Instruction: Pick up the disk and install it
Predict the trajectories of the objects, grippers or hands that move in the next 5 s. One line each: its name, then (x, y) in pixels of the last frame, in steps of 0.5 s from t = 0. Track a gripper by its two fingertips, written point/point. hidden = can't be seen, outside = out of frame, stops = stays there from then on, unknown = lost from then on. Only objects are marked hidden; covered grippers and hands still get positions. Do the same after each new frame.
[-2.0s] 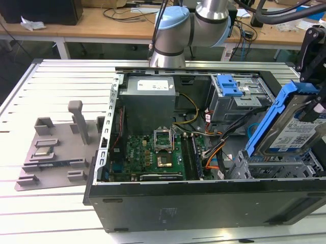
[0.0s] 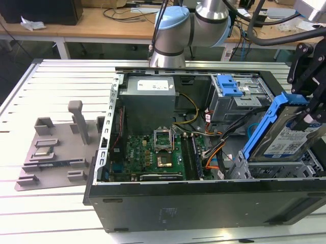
hard disk in blue caddy: (289, 131) (288, 132) (287, 133) (286, 134) (285, 136) (284, 137) (283, 138) (283, 139) (282, 139) (281, 141) (279, 143)
black robot gripper: (297, 129)/(295, 122) (297, 130)/(294, 123) (295, 131)/(293, 124) (294, 133)/(292, 125) (293, 134)/(291, 127) (292, 135)/(290, 128) (291, 137)/(289, 129) (290, 137)/(288, 130) (289, 138)/(287, 131) (288, 140)/(286, 133) (286, 142)/(284, 135)

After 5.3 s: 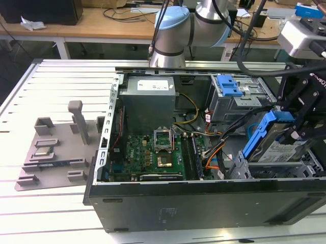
hard disk in blue caddy: (278, 144) (277, 146) (270, 156) (260, 173) stops
black robot gripper: (285, 143)/(283, 136) (284, 145)/(282, 138) (283, 146)/(278, 136) (283, 146)/(273, 133) (281, 144)/(274, 134) (280, 142)/(276, 135) (279, 139)/(277, 136) (280, 138)/(278, 134) (280, 136)/(278, 133) (281, 134)/(279, 132) (282, 133)/(280, 130)

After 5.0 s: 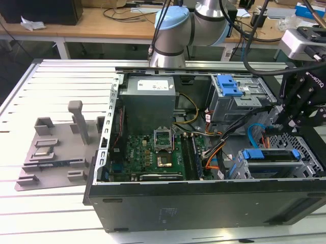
black robot gripper: (282, 133)/(280, 130) (281, 134)/(280, 132) (281, 136)/(279, 133) (280, 136)/(279, 133) (280, 136)/(278, 133) (283, 143)/(281, 141) (285, 148)/(283, 146) (286, 152)/(284, 149) stops

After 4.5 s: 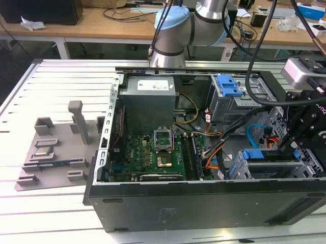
black robot gripper: (285, 153)/(283, 150) (285, 153)/(284, 150) (285, 152)/(284, 149) (286, 149)/(284, 147) (287, 147)/(285, 144) (287, 144)/(286, 141) (290, 138)/(288, 135) (292, 135)/(291, 132) (294, 134)/(291, 131) (294, 135)/(291, 129) (286, 135)/(283, 130)

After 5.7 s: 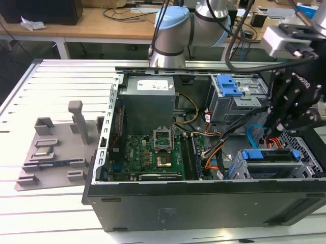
black robot gripper: (271, 137)/(269, 133) (269, 137)/(267, 134) (267, 137)/(265, 134) (268, 138)/(266, 135) (269, 142)/(266, 139) (270, 147)/(267, 144) (270, 151)/(268, 148) (270, 151)/(268, 148) (271, 151)/(269, 148) stops

